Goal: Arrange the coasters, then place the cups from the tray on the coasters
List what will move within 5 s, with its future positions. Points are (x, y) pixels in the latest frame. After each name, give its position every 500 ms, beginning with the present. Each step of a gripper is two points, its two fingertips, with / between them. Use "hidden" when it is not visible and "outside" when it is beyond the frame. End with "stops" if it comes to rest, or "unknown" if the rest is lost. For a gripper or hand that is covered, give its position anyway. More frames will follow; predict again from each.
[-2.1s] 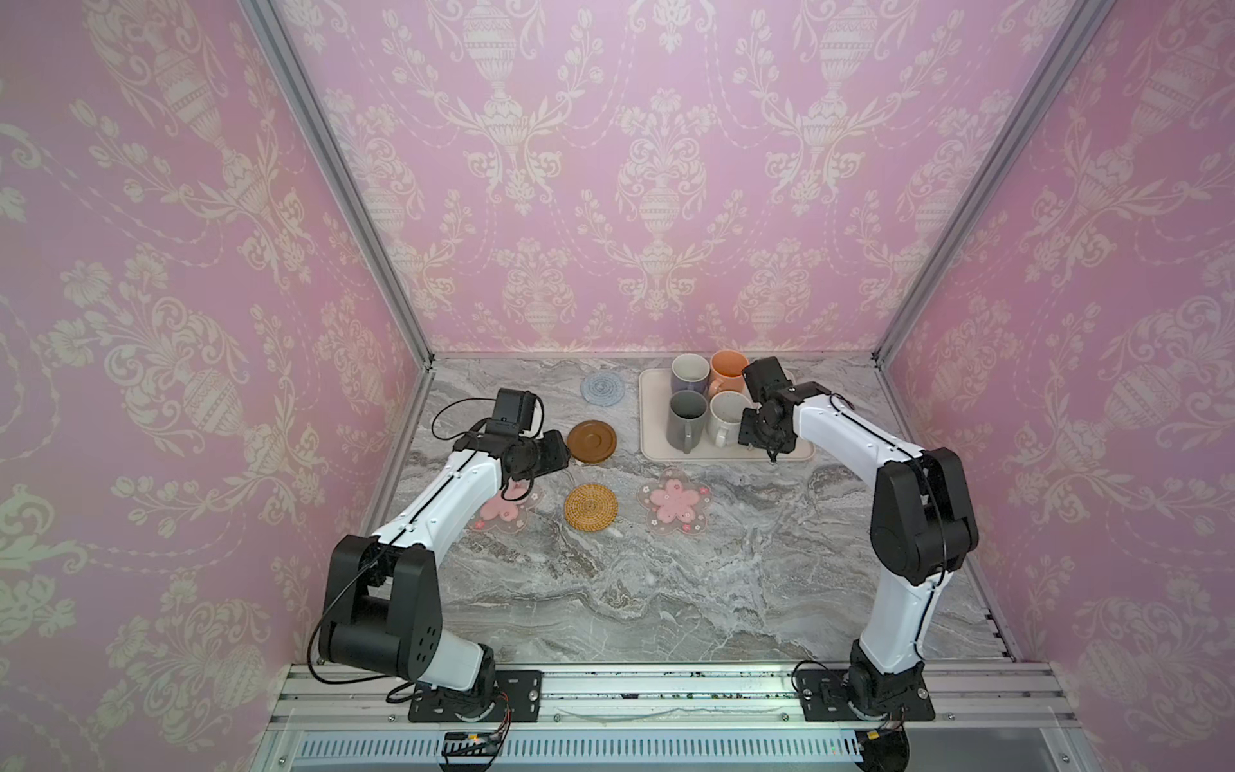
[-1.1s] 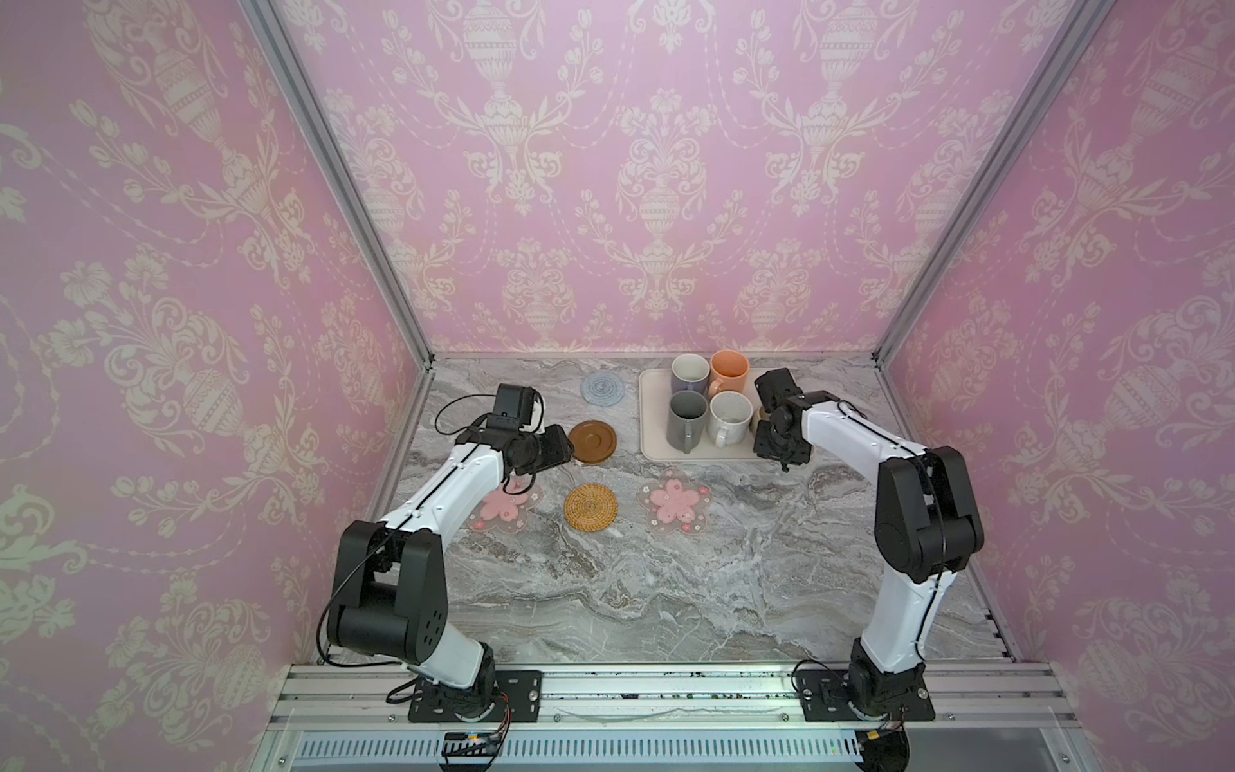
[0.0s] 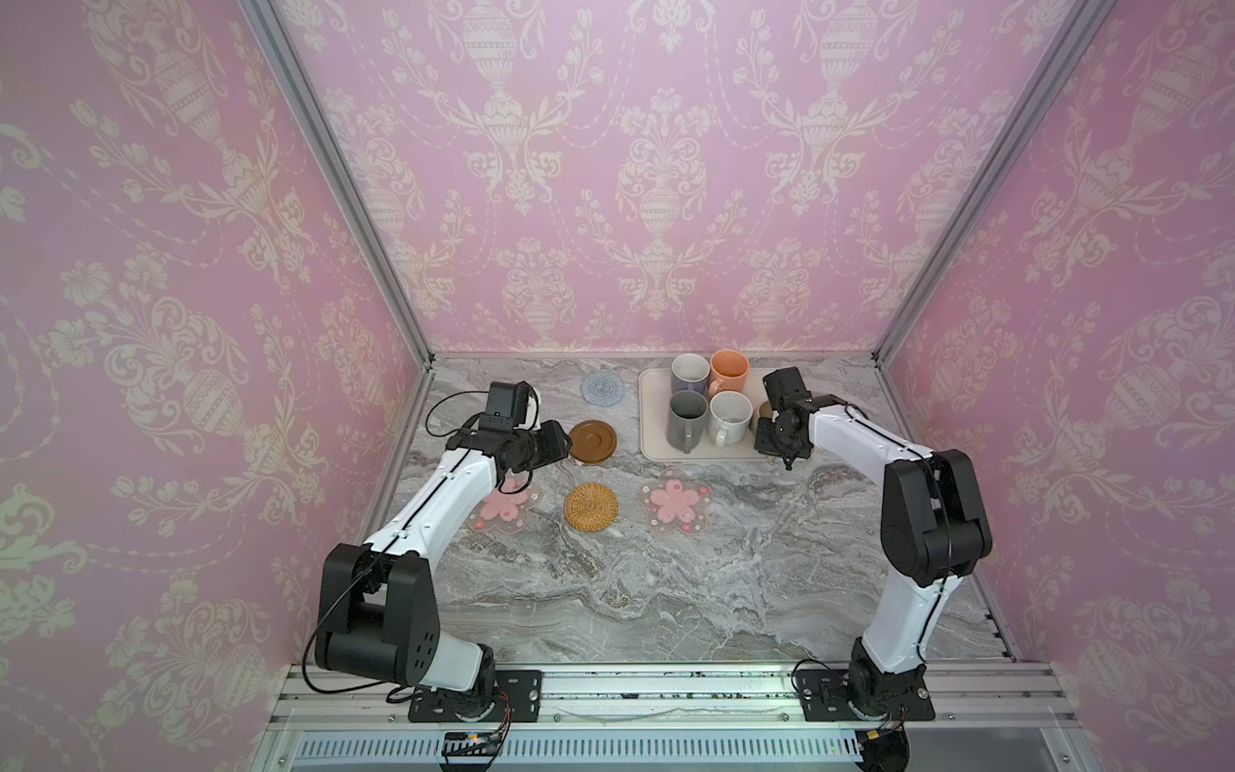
beige mug: (772, 421) (776, 421) (735, 428) (681, 484) stops
dark gray mug: (687, 419) (687, 419) (687, 419) (687, 419) (681, 416) (679, 415) (679, 415) (679, 415) (675, 413) (670, 405) (655, 392)
robot's left gripper: (554, 450)/(571, 443) (551, 445)/(568, 439) (547, 447)/(564, 440) (541, 454)/(559, 446) (538, 459)/(556, 451) (535, 461)/(554, 453) (535, 463)/(555, 455) (535, 468)/(555, 461) (537, 478)/(556, 470) (551, 472)/(573, 466) (611, 438)/(634, 436)
robot's right gripper: (769, 446)/(776, 448) (779, 444)/(786, 446) (744, 455)/(752, 454) (733, 479)/(741, 478) (699, 502)/(706, 500) (692, 505)/(700, 502) (690, 507)/(697, 505) (685, 518)/(695, 515) (684, 513)/(707, 508) (729, 474)/(758, 472) (768, 476)/(799, 479)

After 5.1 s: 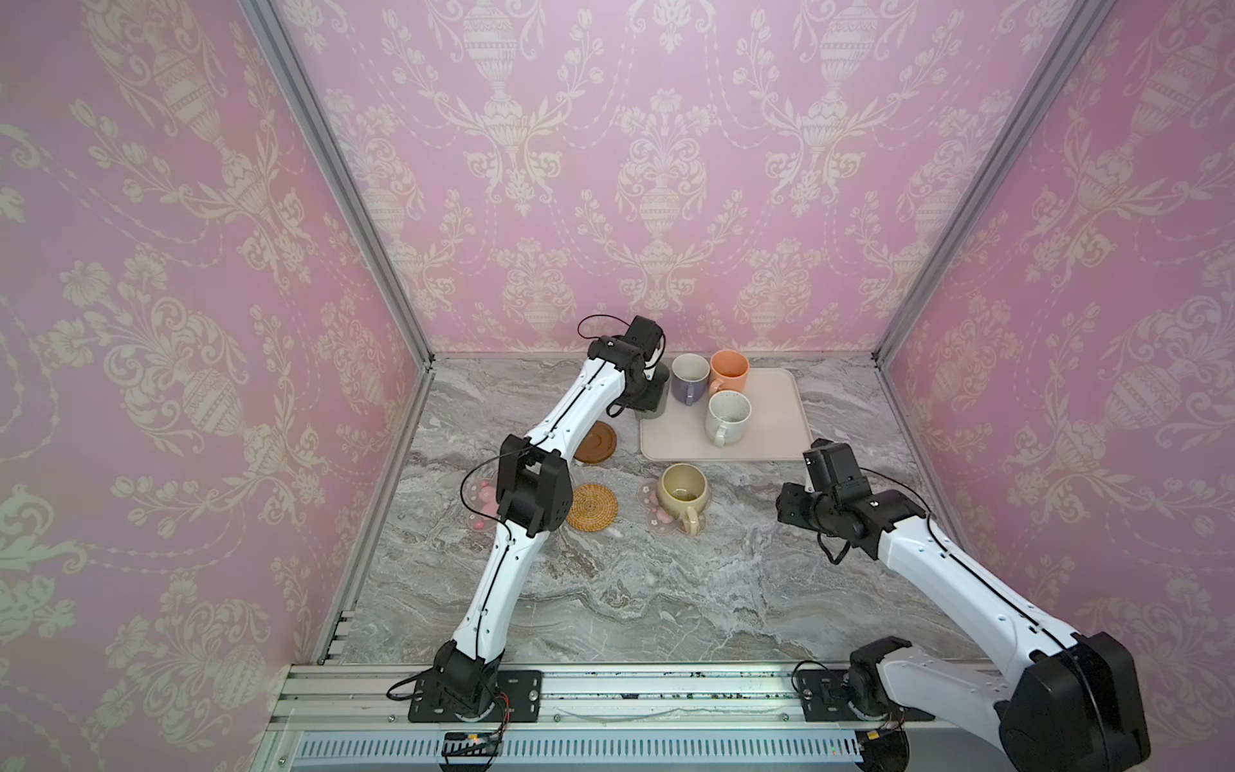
dark gray mug: (652, 390) (631, 378) (623, 373) (615, 369) (607, 368) stops
robot's left gripper: (624, 436)/(648, 434) (667, 433)/(690, 434) (678, 433)/(700, 434) (664, 429)/(683, 432) (654, 423)/(673, 428) (664, 425)/(679, 429) (666, 426)/(671, 428) (665, 425)/(670, 427) (655, 414)/(660, 416) (623, 393)/(628, 395) (602, 379)/(607, 380)
robot's right gripper: (771, 478)/(802, 482) (777, 485)/(809, 490) (772, 491)/(803, 494) (781, 501)/(812, 505) (781, 505)/(811, 511) (780, 503)/(806, 509) (778, 503)/(805, 509) (778, 502)/(805, 508) (778, 502)/(805, 508) (775, 502)/(801, 508) (767, 486)/(793, 492)

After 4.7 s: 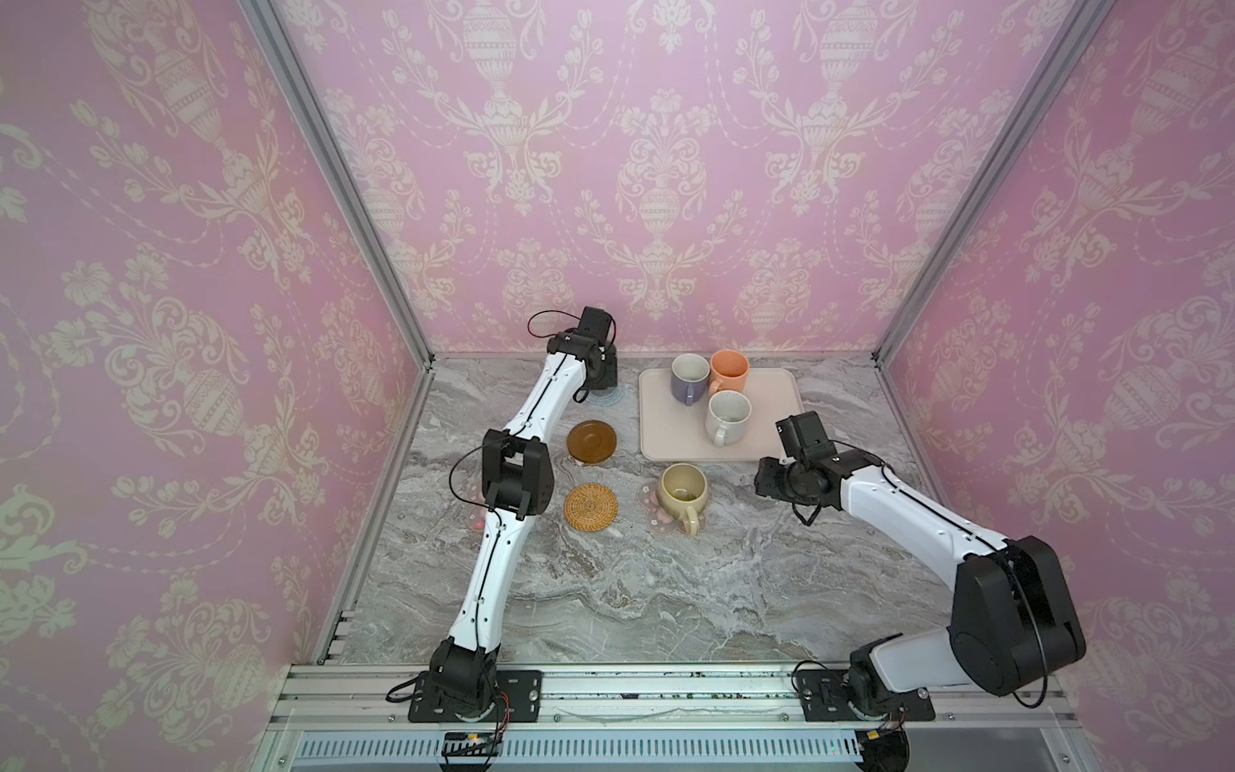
robot's left gripper: (613, 382)/(619, 383) (597, 380)/(602, 380) (597, 380)/(602, 380) (597, 381)/(602, 381) (598, 383)/(603, 383) (597, 384)/(602, 384) (590, 369)/(604, 367) (573, 395)/(589, 392) (565, 416)/(581, 414) stops
robot's right gripper: (771, 497)/(797, 503) (763, 484)/(789, 489) (757, 481)/(782, 486) (755, 480)/(780, 486) (755, 481)/(780, 487) (757, 479)/(781, 485) (758, 480)/(782, 486) (756, 480)/(780, 486) (730, 470)/(754, 473) (714, 448)/(736, 451) (709, 435)/(730, 437)

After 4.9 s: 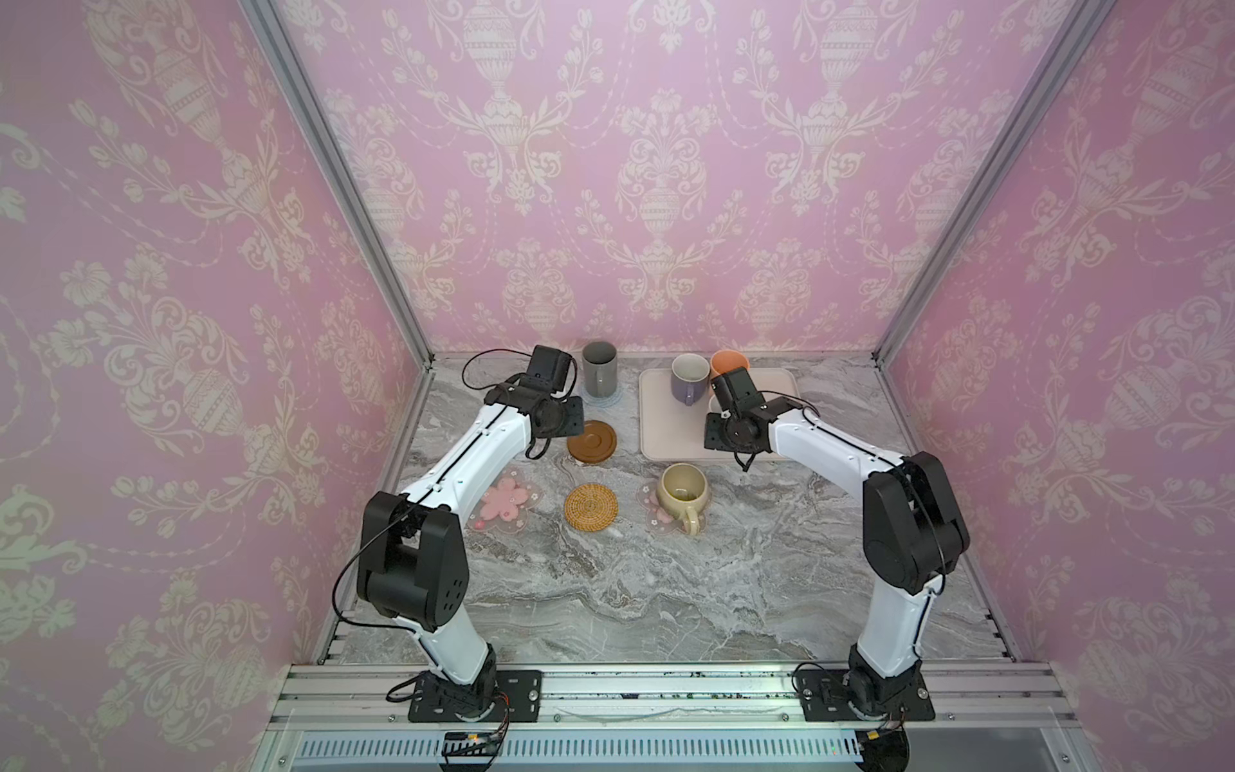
white mug: (728, 417) (728, 417) (731, 415) (733, 414) (733, 413) (730, 411) (711, 402) (667, 398) (618, 410) (597, 424) (594, 427)
robot's left gripper: (558, 423)/(575, 421) (554, 422)/(571, 420) (555, 420)/(572, 418) (555, 420)/(572, 418) (553, 422)/(570, 419) (552, 429)/(568, 426) (542, 431)/(559, 428) (531, 434)/(547, 430) stops
robot's right gripper: (708, 435)/(730, 438) (718, 440)/(735, 442) (731, 443)/(747, 445) (729, 435)/(745, 436) (729, 436)/(741, 437) (731, 436)/(738, 437) (710, 426)/(717, 426) (665, 421)/(672, 420) (620, 431)/(627, 430) (599, 445)/(606, 444) (594, 443)/(601, 443)

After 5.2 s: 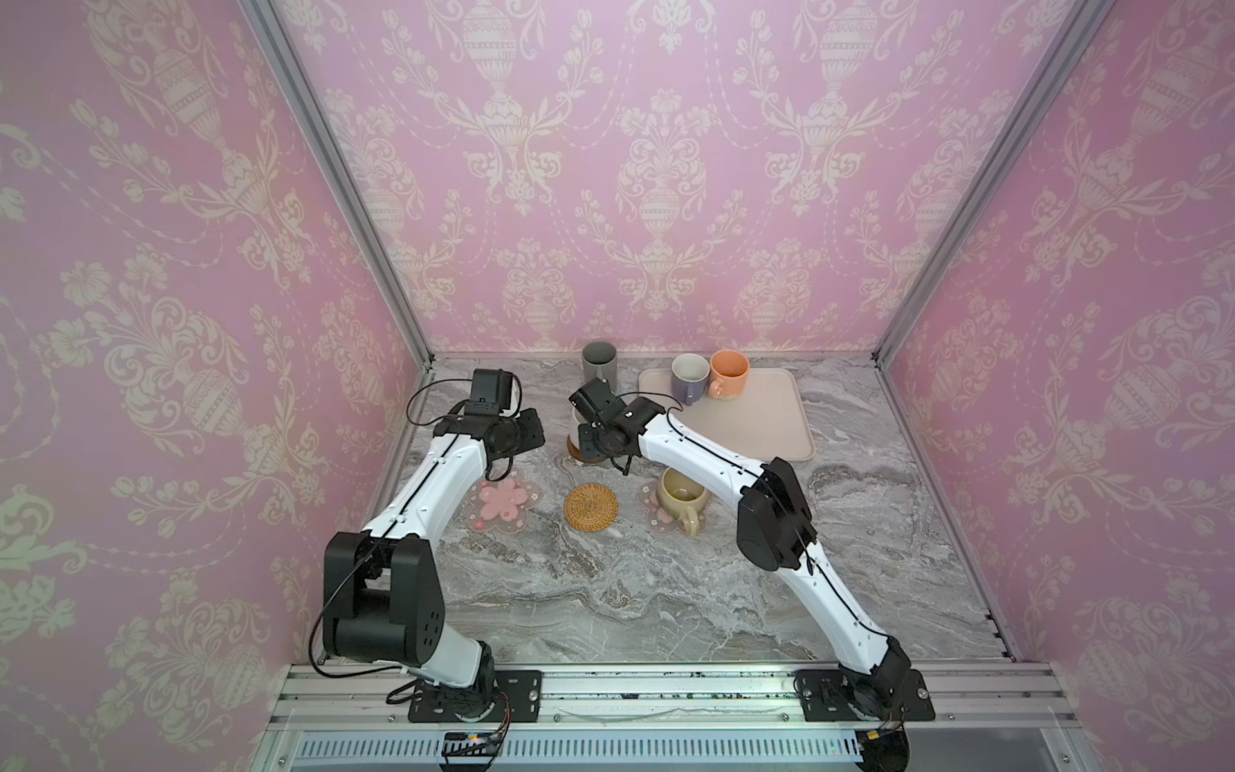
robot's left gripper: (525, 437)/(540, 431) (524, 437)/(540, 431) (525, 437)/(541, 432) (526, 439)/(541, 433) (527, 440)/(542, 434) (531, 445)/(546, 439) (530, 445)/(544, 439) (537, 434)/(552, 429) (588, 417)/(604, 415) (642, 410)/(658, 409) (669, 394)/(684, 394)
robot's right gripper: (592, 443)/(599, 442) (594, 443)/(601, 443) (594, 444)/(601, 443) (587, 441)/(600, 440) (586, 444)/(600, 443) (591, 435)/(608, 434) (660, 418)/(679, 420) (718, 429)/(739, 433) (757, 445)/(780, 450) (787, 449)/(812, 457) (795, 452)/(821, 460)

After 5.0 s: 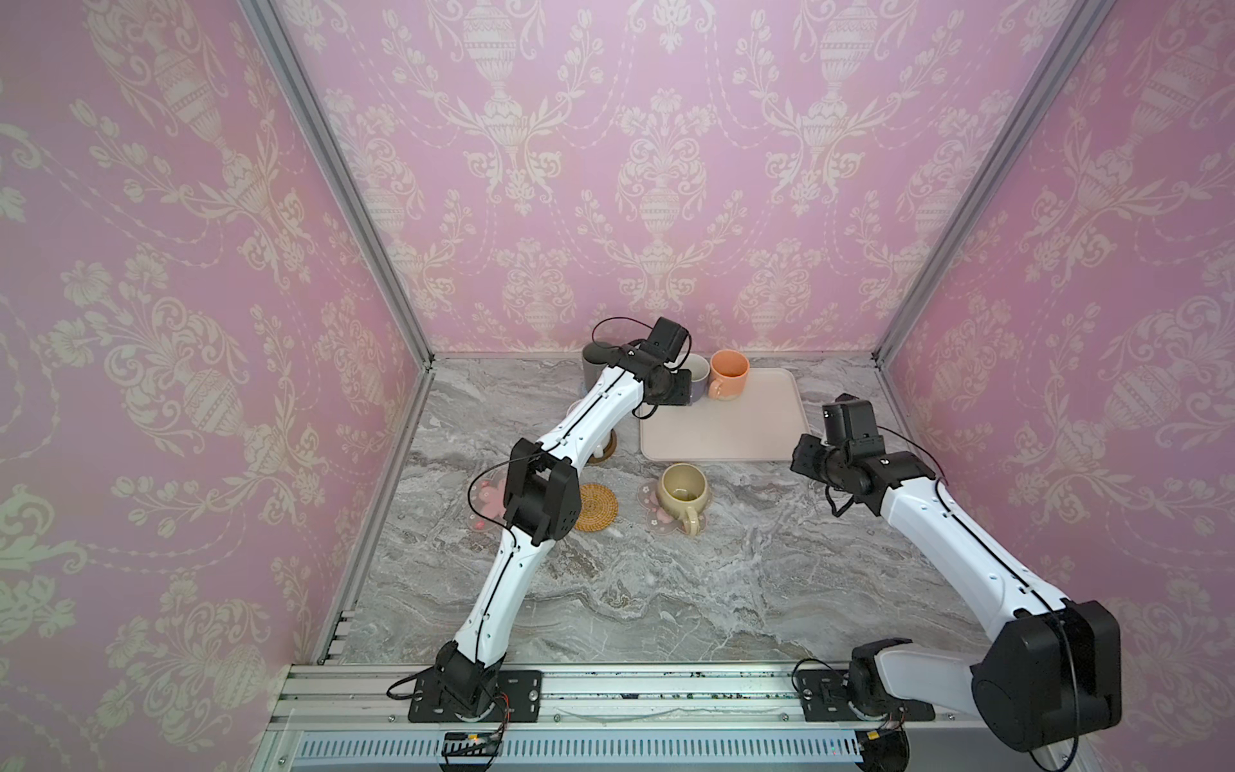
lavender mug: (689, 378) (689, 378) (689, 378) (689, 378) (688, 379) (680, 388) (665, 409) stops
robot's left gripper: (669, 394)/(684, 394) (675, 401)/(691, 402) (678, 401)/(694, 401) (679, 401)/(693, 401) (678, 401)/(685, 401) (663, 411)/(669, 412) (643, 435)/(651, 437) (646, 436)/(660, 438) (646, 413)/(660, 415) (639, 432)/(654, 435) (647, 420)/(663, 423)

